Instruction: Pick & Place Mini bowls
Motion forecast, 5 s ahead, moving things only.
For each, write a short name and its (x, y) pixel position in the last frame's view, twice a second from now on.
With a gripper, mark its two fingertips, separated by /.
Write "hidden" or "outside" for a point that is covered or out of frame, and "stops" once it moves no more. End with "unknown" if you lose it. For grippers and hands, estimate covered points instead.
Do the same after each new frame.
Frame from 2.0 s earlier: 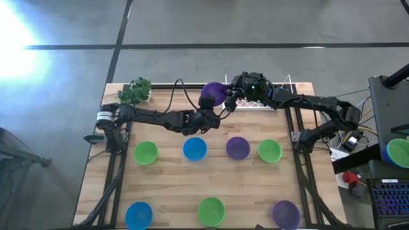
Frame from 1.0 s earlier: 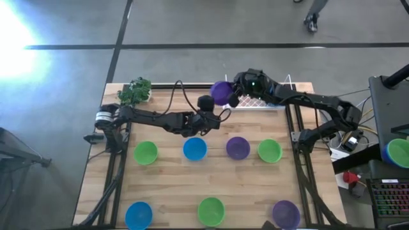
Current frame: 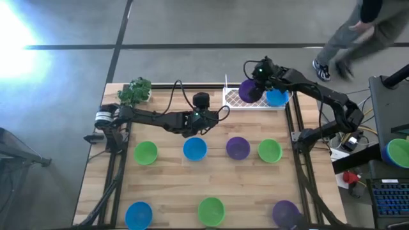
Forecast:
robot's right gripper: (258, 85)/(258, 85) (263, 89)/(263, 89) (260, 94)/(260, 94) (261, 93)/(261, 93) (262, 92)/(264, 91) (254, 96)/(256, 95) (258, 96)/(260, 95) (261, 95)/(263, 94) (264, 108)/(266, 106) (263, 133)/(264, 131) (265, 142)/(265, 140)

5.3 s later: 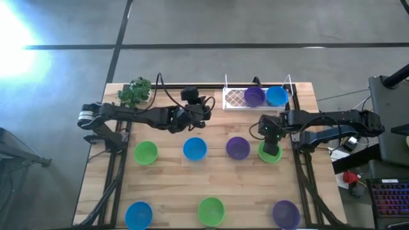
green bowl: (270, 151) (270, 151) (270, 151) (268, 152) (266, 153) (264, 153) (258, 152) (251, 146) (248, 128) (245, 109) (242, 94)
robot's right gripper: (265, 143)/(266, 141) (263, 141)/(264, 139) (264, 143)/(265, 141) (264, 144)/(264, 142) (264, 144)/(264, 142) (261, 144)/(262, 143) (260, 143)/(260, 143) (252, 137)/(252, 137) (251, 113)/(251, 113) (254, 93)/(254, 93) (246, 87)/(246, 87)

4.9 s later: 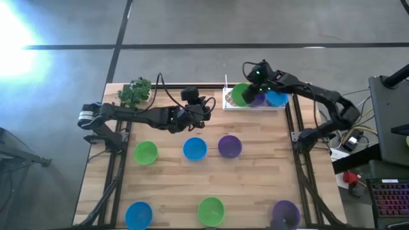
green bowl: (243, 95) (239, 93) (235, 92) (235, 94) (236, 95) (234, 96) stops
robot's right gripper: (248, 89)/(248, 89) (241, 85)/(241, 85) (240, 86)/(240, 86) (240, 87)/(240, 87) (242, 88)/(242, 88) (238, 90)/(238, 90) (239, 91)/(239, 91) (238, 91)/(240, 89) (243, 91)/(244, 89) (232, 113)/(232, 112) (225, 106)/(225, 104)

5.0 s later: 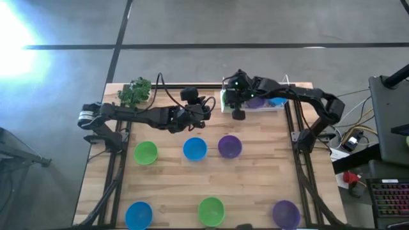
robot's left gripper: (203, 96)/(204, 99) (203, 96)/(204, 100) (199, 99)/(200, 102) (194, 102)/(195, 105) stops
robot's right gripper: (225, 106)/(225, 104) (225, 96)/(225, 95) (229, 103)/(229, 102) (237, 127)/(236, 126) (236, 134)/(236, 133) (235, 135)/(235, 133) (233, 136)/(232, 132) (233, 137)/(233, 133) (232, 138)/(232, 134) stops

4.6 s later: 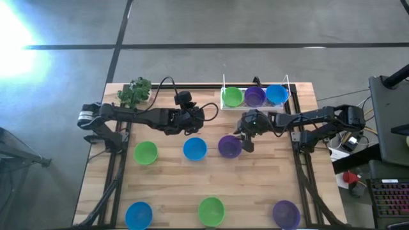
purple bowl: (230, 146) (231, 146) (233, 147) (236, 135) (245, 111) (250, 101) (254, 95) (256, 92) (256, 94) stops
robot's right gripper: (233, 138)/(233, 134) (230, 140)/(230, 137) (229, 138)/(229, 138) (233, 128)/(233, 128) (248, 102)/(248, 102) (263, 87)/(263, 87) (264, 86)/(264, 86) (264, 86)/(264, 86) (262, 88)/(262, 88) (260, 90)/(261, 89) (260, 86)/(264, 83)

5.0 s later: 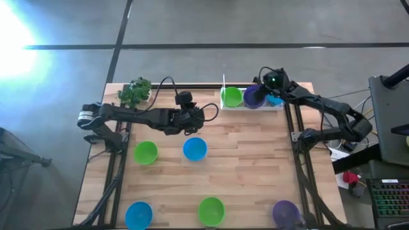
robot's left gripper: (195, 102)/(195, 106) (195, 102)/(195, 106) (195, 102)/(195, 106) (195, 102)/(195, 106) (195, 102)/(195, 106) (195, 102)/(195, 106) (196, 106)/(197, 110) (191, 125)/(192, 128) (176, 138)/(176, 142) (186, 148)/(187, 151) (184, 144)/(184, 148)
robot's right gripper: (260, 86)/(264, 83) (262, 86)/(262, 85) (261, 89)/(261, 89) (261, 92)/(262, 92) (261, 89)/(261, 89) (260, 85)/(260, 85) (254, 87)/(254, 87) (249, 99)/(249, 99) (246, 105)/(246, 104) stops

